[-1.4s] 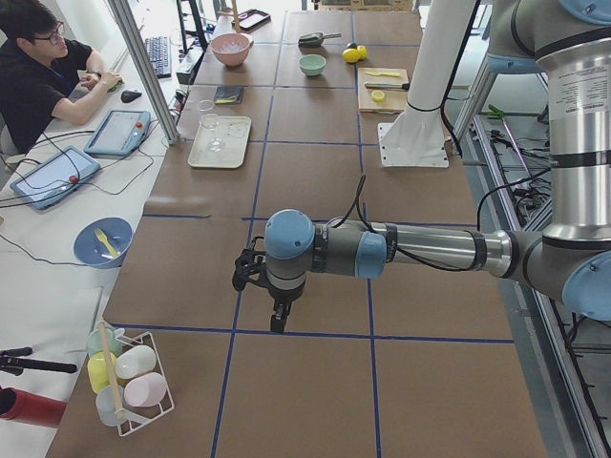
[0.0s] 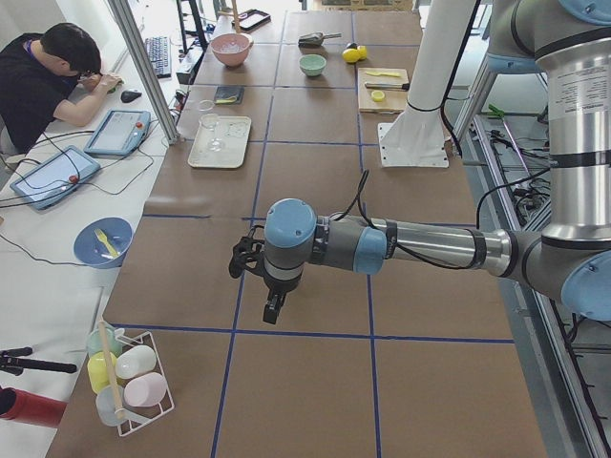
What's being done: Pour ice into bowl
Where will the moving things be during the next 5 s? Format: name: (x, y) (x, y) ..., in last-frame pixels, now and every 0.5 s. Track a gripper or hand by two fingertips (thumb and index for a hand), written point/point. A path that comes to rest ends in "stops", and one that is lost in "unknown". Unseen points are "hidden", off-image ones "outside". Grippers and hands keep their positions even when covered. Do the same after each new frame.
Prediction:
green bowl: (312, 65) (312, 65) (312, 65) (311, 65) (308, 66) (301, 78) (292, 96) (290, 125) (294, 162) (295, 167) (295, 168)
hand on the left: (84, 80)/(81, 86) (86, 81)/(83, 86) (87, 81)/(85, 87) (88, 81)/(86, 87) (89, 81)/(87, 88) (90, 81)/(88, 88) (91, 81)/(88, 88) (91, 81)/(90, 87) stops
hand on the right: (112, 73)/(122, 78) (112, 73)/(122, 78) (112, 73)/(122, 78) (112, 73)/(123, 78) (113, 73)/(123, 78) (114, 73)/(124, 78) (116, 73)/(126, 77) (108, 76)/(116, 80) (94, 81)/(100, 84) stops
robot's left gripper: (272, 317)/(284, 284) (272, 318)/(284, 285) (273, 318)/(285, 285) (273, 318)/(285, 285) (273, 318)/(285, 285) (273, 318)/(284, 285) (273, 317)/(284, 284) (271, 317)/(284, 284) (271, 316)/(283, 283) (271, 317)/(283, 284) (261, 309)/(277, 278)
robot's right gripper: outside (308, 24)/(300, 19) (308, 42)/(301, 37) (304, 58)/(298, 53) (303, 60)/(302, 59) (299, 61)/(299, 61) (289, 86)/(288, 86) (288, 121)/(288, 121) (294, 153)/(294, 152) (289, 153)/(289, 145) (265, 96)/(264, 86)

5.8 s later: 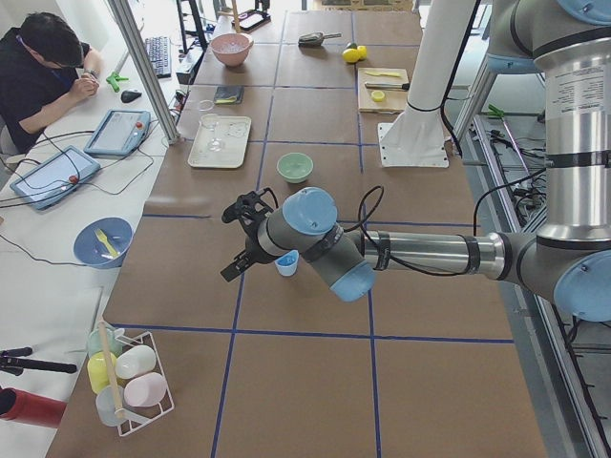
robot's left gripper: (226, 268)/(252, 246) (237, 238)/(257, 214) (250, 240)/(264, 217) (278, 253)/(284, 228) (295, 268)/(297, 243) (293, 271)/(294, 247) (290, 273)/(292, 249) (287, 271)/(289, 248) (282, 274)/(283, 251) stops
robot's right gripper: (269, 11)/(262, 3) outside outside stops

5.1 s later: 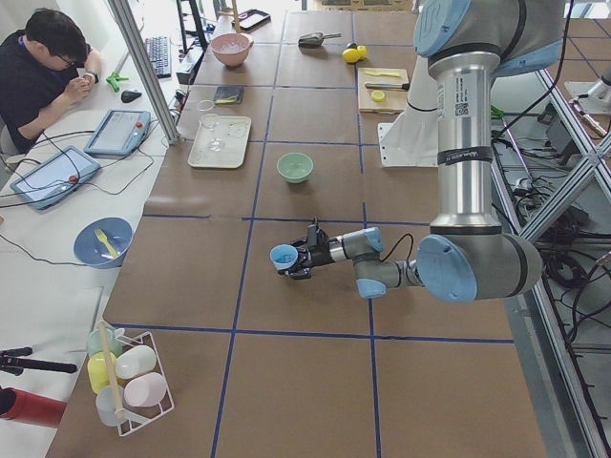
light blue cup: (284, 259) (283, 231) (283, 205) (282, 185) (280, 181) (278, 177) (278, 174) (281, 171) (281, 168) (281, 166) (282, 160)
robot's left gripper: (278, 272)/(279, 255) (277, 255)/(280, 240) (273, 213)/(280, 203) (271, 190)/(280, 186) (268, 178)/(276, 181) (266, 172)/(273, 180) (268, 167)/(275, 179) (273, 163)/(278, 178) (273, 159)/(277, 176) stops
robot's right gripper: outside outside outside (313, 1)/outside stops

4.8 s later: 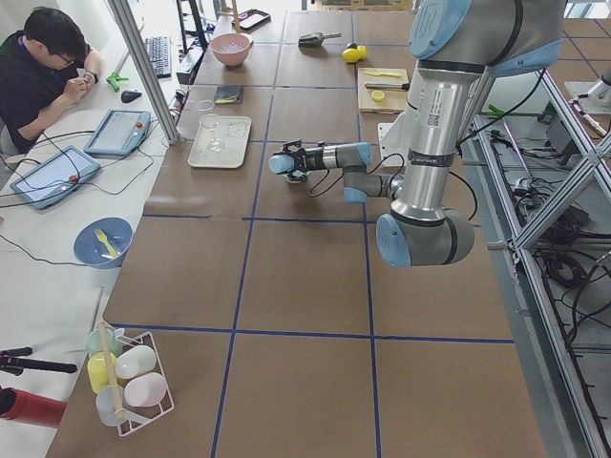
light blue cup: (281, 164) (284, 156) (287, 148) (291, 141) (291, 152) (284, 187) (277, 222) (273, 247) (275, 254) (279, 256) (281, 257)
robot's left gripper: (273, 155)/(277, 173) (274, 151)/(277, 169) (276, 136)/(281, 150) (279, 142)/(288, 145) (282, 157)/(291, 147) (274, 197)/(280, 182) (268, 239)/(271, 223) (266, 263)/(267, 246) (268, 270)/(269, 253) (273, 269)/(275, 252) (277, 271)/(278, 248)

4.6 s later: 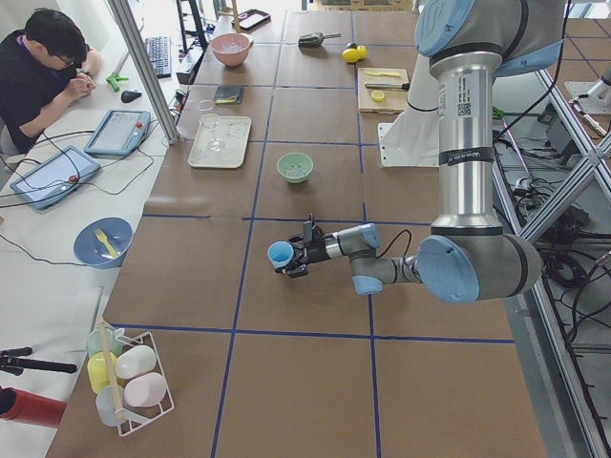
robot's left gripper: (274, 269)/(276, 252) (278, 270)/(280, 247) (280, 254)/(285, 231) (260, 246)/(272, 226) (239, 277)/(257, 255) (231, 314)/(249, 286) (251, 345)/(264, 310) (274, 347)/(283, 310) (274, 341)/(282, 304) (273, 337)/(282, 300) (273, 335)/(282, 299)
robot's right gripper: (313, 1)/outside (313, 1)/outside (313, 1)/outside outside outside (299, 5)/outside (293, 27)/(285, 23) (291, 60)/(284, 57) (295, 95)/(289, 88) (297, 139)/(293, 127) (297, 158)/(295, 143)

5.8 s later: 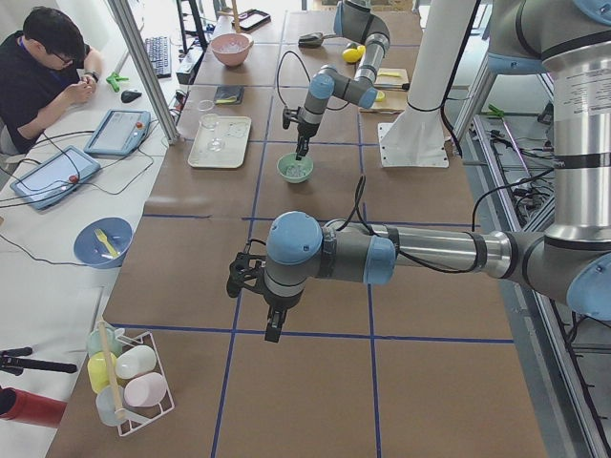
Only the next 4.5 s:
green bowl: (295, 168) (287, 149) (283, 128) (292, 100) (301, 72) (306, 64) (308, 65) stops
robot's left gripper: (272, 334)/(281, 297) (274, 336)/(282, 299) (279, 342)/(287, 305) (283, 342)/(289, 305) (279, 336)/(287, 300) (277, 332)/(286, 296) (277, 331)/(285, 295) (276, 330)/(285, 294) (273, 327)/(282, 292) (272, 326)/(281, 291)
robot's right gripper: (299, 159)/(299, 152) (295, 150)/(295, 150) (279, 116)/(279, 115) (278, 73)/(277, 73) (294, 57)/(294, 57) (306, 56)/(305, 56) (306, 58)/(306, 58) (301, 49)/(298, 45) (296, 20)/(293, 12) (305, 5)/outside

